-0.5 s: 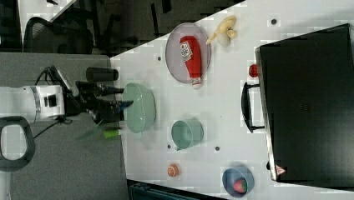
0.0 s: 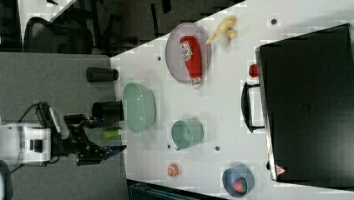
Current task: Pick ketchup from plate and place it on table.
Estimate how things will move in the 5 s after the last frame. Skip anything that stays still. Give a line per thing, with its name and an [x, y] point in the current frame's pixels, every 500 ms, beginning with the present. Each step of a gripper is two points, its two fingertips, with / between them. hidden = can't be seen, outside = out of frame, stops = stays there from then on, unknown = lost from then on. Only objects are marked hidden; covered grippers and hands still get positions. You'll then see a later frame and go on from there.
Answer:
red ketchup bottle: [191, 60] [191, 60] [191, 60] [191, 60] [191, 60] [191, 58] [191, 56] [191, 54] [177, 59] [155, 64] [156, 76]
black robot gripper: [126, 147]/[113, 123] [144, 127]/[132, 110] [161, 106]/[152, 97] [178, 87]/[170, 85] [191, 77]/[182, 75] [196, 69]/[187, 68] [199, 62]/[190, 61] [202, 54]/[193, 54] [189, 59]/[181, 59] [169, 65]/[161, 64] [169, 78]/[161, 76]

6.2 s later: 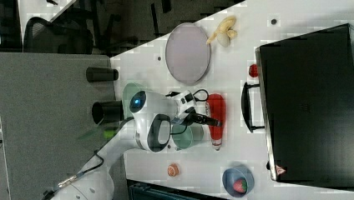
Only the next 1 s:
black robot gripper: [221, 124]/[211, 120] [180, 114]/[166, 104] [149, 106]/[132, 91]

